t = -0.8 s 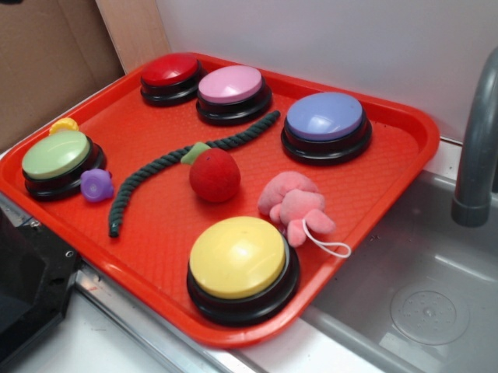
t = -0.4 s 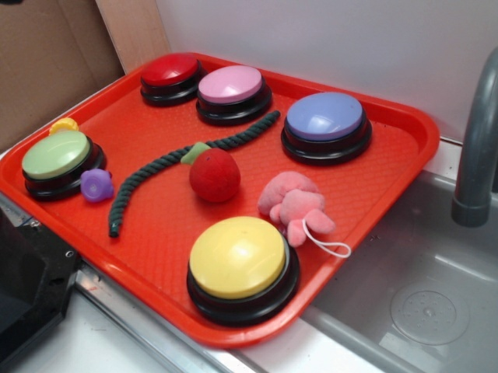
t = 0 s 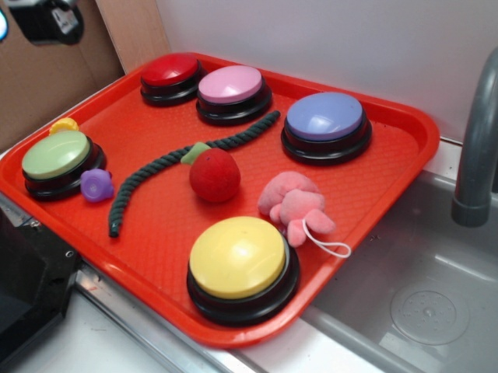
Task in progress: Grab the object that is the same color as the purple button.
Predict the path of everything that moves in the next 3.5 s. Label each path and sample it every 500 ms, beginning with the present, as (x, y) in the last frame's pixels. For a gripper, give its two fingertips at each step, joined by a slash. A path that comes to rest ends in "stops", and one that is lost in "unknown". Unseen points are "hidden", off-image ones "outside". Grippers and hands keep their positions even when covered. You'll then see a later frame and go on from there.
small purple rubber toy: (97, 186) (97, 186) (97, 186) (97, 186) (97, 186) (98, 154) (100, 101) (102, 59)
robot's right gripper: (3, 38)/(62, 37) (46, 131)/(112, 102) (82, 173)/(138, 137) (83, 194)/(133, 158) (89, 207)/(135, 174) (97, 201)/(130, 178) (96, 144)/(133, 129) (114, 61)/(148, 56)

